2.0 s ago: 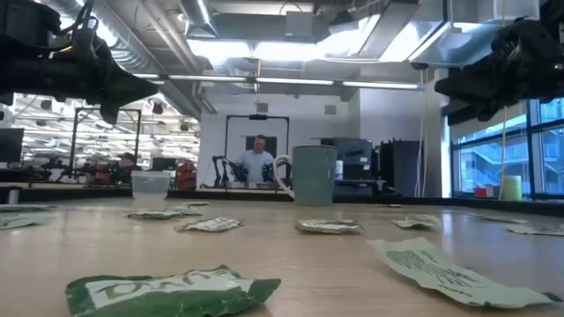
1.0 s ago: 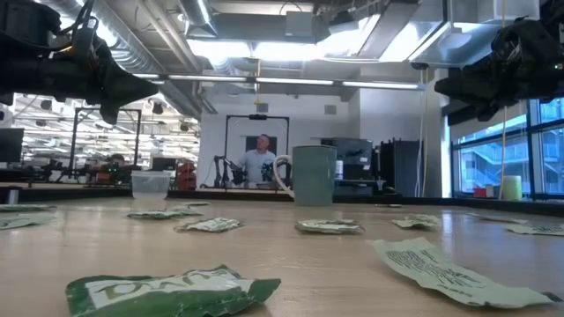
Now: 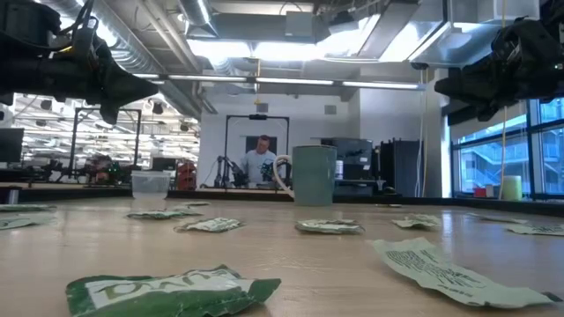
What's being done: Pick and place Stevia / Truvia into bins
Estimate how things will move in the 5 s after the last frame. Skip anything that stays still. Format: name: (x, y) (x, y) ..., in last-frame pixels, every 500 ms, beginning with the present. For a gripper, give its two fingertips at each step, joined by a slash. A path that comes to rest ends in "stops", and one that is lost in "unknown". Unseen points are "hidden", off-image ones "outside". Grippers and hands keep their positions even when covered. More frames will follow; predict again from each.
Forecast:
robot's left gripper: (158, 92)/(158, 91) (158, 92)/(158, 91) (158, 92)/(158, 91) (158, 92)/(158, 91) (158, 91)/(158, 91) (158, 91)/(158, 91) (159, 93)/(158, 90) (159, 92)/(158, 87) (173, 78)/(172, 71) (202, 143)/(205, 139) (205, 182)/(207, 181)

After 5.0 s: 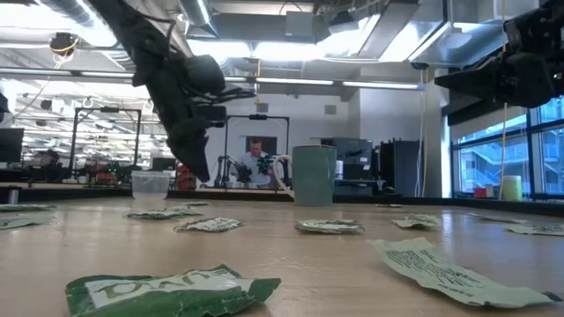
green sweetener packet: (197, 203) (198, 203) (200, 203) (200, 203) (177, 163) (163, 156) (156, 171) (151, 184) (151, 192) stops
robot's left gripper: (205, 182)/(207, 181) (196, 201)/(197, 202) (194, 208)/(195, 209) (197, 202)/(197, 202) (178, 150)/(178, 150) (150, 155)/(150, 155) (149, 175)/(150, 175) (151, 162)/(156, 165) (192, 139)/(195, 138) (156, 134)/(149, 130) (81, 168)/(75, 167)

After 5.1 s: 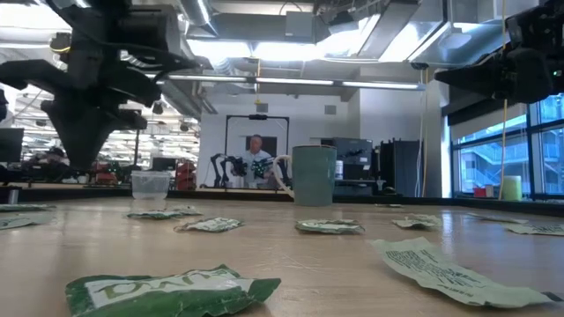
green sweetener packet: (24, 208) (24, 208) (24, 208) (24, 208) (20, 208) (15, 208) (13, 208) (17, 206) (85, 195) (145, 161) (162, 155)
robot's left gripper: (83, 168)/(78, 168) (81, 170)/(71, 168) (86, 173)/(72, 171) (70, 200)/(51, 198) (55, 209)/(40, 207) (45, 204)/(28, 201) (36, 214)/(24, 213) (37, 213)/(37, 213) (102, 189)/(102, 189) (165, 139)/(165, 139) (162, 140)/(162, 141)

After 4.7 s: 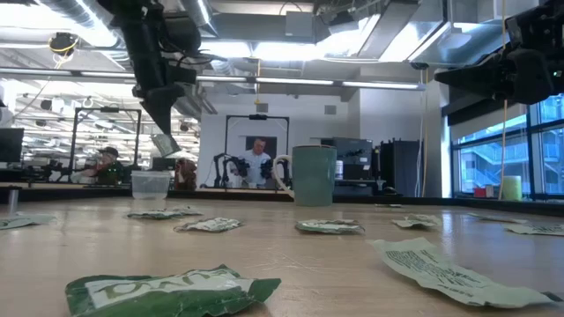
green sweetener packet: (165, 144) (160, 161) (153, 175) (149, 178) (150, 184) stops
green sweetener packet: (182, 210) (182, 210) (182, 210) (182, 210) (182, 210) (182, 210) (182, 210) (183, 207) (183, 197) (183, 187) (176, 180)
robot's left gripper: (167, 133)/(167, 133) (161, 150)/(161, 150) (157, 167)/(157, 167) (153, 167)/(153, 167) (158, 165)/(160, 166) (209, 149)/(207, 147) (197, 184)/(191, 182) (187, 205)/(181, 204) (179, 220)/(174, 220) (178, 210)/(178, 210) (183, 149)/(183, 149)

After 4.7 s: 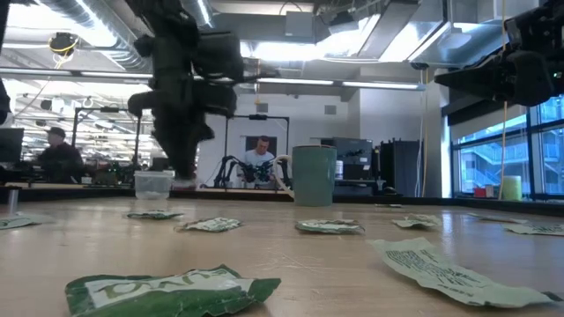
green sweetener packet: (183, 183) (172, 178) (160, 174) (153, 177) (153, 181) (153, 184) (153, 187) (153, 187) (153, 187) (153, 187) hidden
robot's left gripper: (184, 179)/(184, 179) (176, 140)/(176, 140) (152, 149)/(152, 149) (145, 175)/(145, 175) (143, 175)/(143, 175) (143, 172)/(146, 174) (185, 144)/(188, 144) (208, 133)/(206, 131) (185, 146)/(176, 142) (169, 191)/(158, 191) (158, 209)/(146, 209)

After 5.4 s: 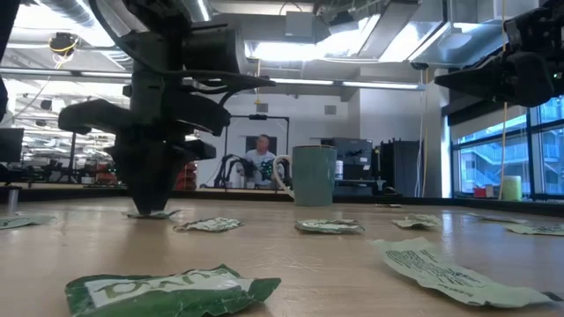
green sweetener packet: (152, 215) (154, 189) (164, 154) (163, 138) (155, 160) (154, 176) (152, 179) (151, 183) stops
robot's left gripper: (149, 223)/(140, 223) (138, 201)/(138, 201) (167, 151)/(167, 151) (150, 131)/(150, 131) (149, 161)/(149, 161) (148, 182)/(148, 182) (148, 176)/(151, 178) (185, 131)/(188, 130) (204, 101)/(201, 97) (212, 120)/(209, 117) (233, 100)/(230, 98)

